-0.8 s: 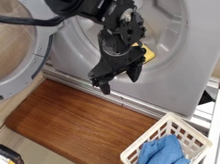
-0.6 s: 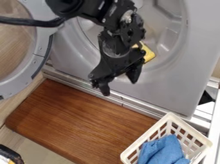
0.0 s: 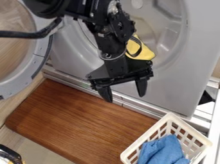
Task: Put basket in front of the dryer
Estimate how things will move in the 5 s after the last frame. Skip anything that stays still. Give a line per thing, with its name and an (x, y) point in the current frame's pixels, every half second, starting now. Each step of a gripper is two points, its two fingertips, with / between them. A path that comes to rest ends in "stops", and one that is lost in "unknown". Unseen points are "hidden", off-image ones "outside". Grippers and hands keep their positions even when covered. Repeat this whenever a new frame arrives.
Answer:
white plastic basket: (167, 153) (167, 153) (167, 153) (167, 153) (167, 153) (169, 152) (165, 149) (154, 140) (143, 131) (118, 118) (102, 114)
blue cloth: (162, 156) (162, 156) (162, 156) (162, 156) (162, 156) (164, 157) (160, 154) (148, 146) (135, 138) (112, 123) (98, 119)
black robot gripper: (110, 102)/(142, 97) (112, 109)/(143, 110) (119, 118)/(149, 123) (125, 130)/(154, 136) (135, 138)/(162, 146) (142, 139)/(158, 145) (141, 137)/(149, 141) (128, 129)/(136, 132) (115, 120)/(123, 124) (93, 106)/(101, 110) (78, 104)/(87, 108)

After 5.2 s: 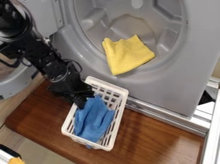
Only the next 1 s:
white plastic basket: (97, 114) (92, 117) (94, 118)
blue cloth: (93, 118) (91, 122) (93, 123)
black robot gripper: (73, 105)/(81, 109) (70, 108)/(80, 111) (72, 106)/(92, 111)

